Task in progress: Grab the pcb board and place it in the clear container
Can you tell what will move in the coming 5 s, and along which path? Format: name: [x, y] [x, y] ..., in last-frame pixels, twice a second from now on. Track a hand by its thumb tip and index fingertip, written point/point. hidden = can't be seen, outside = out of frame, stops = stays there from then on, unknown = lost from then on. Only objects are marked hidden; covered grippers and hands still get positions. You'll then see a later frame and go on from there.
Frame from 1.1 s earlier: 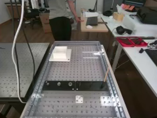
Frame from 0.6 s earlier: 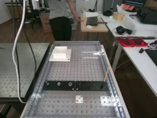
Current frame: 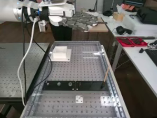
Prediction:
five-fingered robot hand: [83, 14]/[97, 19] [80, 48]/[94, 53] [82, 69]/[95, 79] [86, 79]/[99, 90] [88, 79]/[101, 90] [90, 77]/[102, 88] [90, 75]/[102, 85] [90, 74]/[103, 83] [90, 74]/[103, 82] [90, 75]/[103, 83] [89, 77]/[102, 85]
human hand in black glove on the left: outside [69, 12]/[72, 15] [71, 16]/[74, 19] [73, 19]/[75, 22] [74, 20]/[77, 22] [74, 20]/[77, 22] [74, 20]/[77, 22] [74, 20]/[77, 22] [74, 20]/[77, 22] stops

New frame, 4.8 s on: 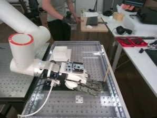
five-fingered robot hand: [89, 77]/[102, 84] [89, 78]/[102, 86] [90, 79]/[102, 86] [89, 79]/[102, 86] [90, 77]/[102, 82] [92, 70]/[102, 75] [94, 63]/[103, 68] [95, 56]/[103, 60] [97, 50]/[103, 53] [99, 44]/[104, 46] [96, 39]/[105, 41]
human hand in black glove on the left: [74, 21]/[77, 23] [74, 21]/[77, 24] [74, 21]/[77, 24] [74, 21]/[77, 24] [74, 20]/[77, 23] [75, 19]/[78, 21] [76, 17]/[79, 19] [77, 15]/[80, 17] [78, 14]/[81, 15] [78, 11]/[81, 13] [75, 6]/[78, 7]
bare human hand on the right: [78, 23]/[84, 21] [78, 23]/[84, 21] [78, 23]/[84, 21] [78, 23]/[84, 21] [78, 23]/[84, 21] [78, 23]/[84, 21] [78, 23]/[84, 21] [78, 23]/[84, 21] [78, 23]/[84, 21] [78, 22]/[84, 21] [83, 21]/[88, 20]

